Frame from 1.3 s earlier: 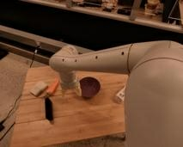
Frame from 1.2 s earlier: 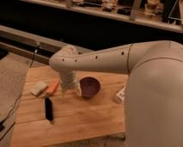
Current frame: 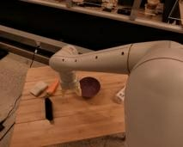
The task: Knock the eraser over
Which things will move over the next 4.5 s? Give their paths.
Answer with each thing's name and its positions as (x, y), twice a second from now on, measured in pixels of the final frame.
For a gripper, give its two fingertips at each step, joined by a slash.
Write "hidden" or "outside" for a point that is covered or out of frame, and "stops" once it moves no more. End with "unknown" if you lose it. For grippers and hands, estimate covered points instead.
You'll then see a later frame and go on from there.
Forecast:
black eraser: (49, 109) (49, 109) (49, 109) (49, 109) (49, 109) (49, 109) (49, 109) (49, 109) (49, 109) (45, 111)
robot's right gripper: (64, 97)/(81, 95) (64, 97)/(81, 95) (64, 97)/(81, 95) (64, 97)/(81, 95) (64, 97)/(81, 95) (63, 98)/(81, 95) (58, 105)/(76, 100) (50, 111)/(68, 104) (49, 111)/(66, 104) (41, 112)/(59, 106)

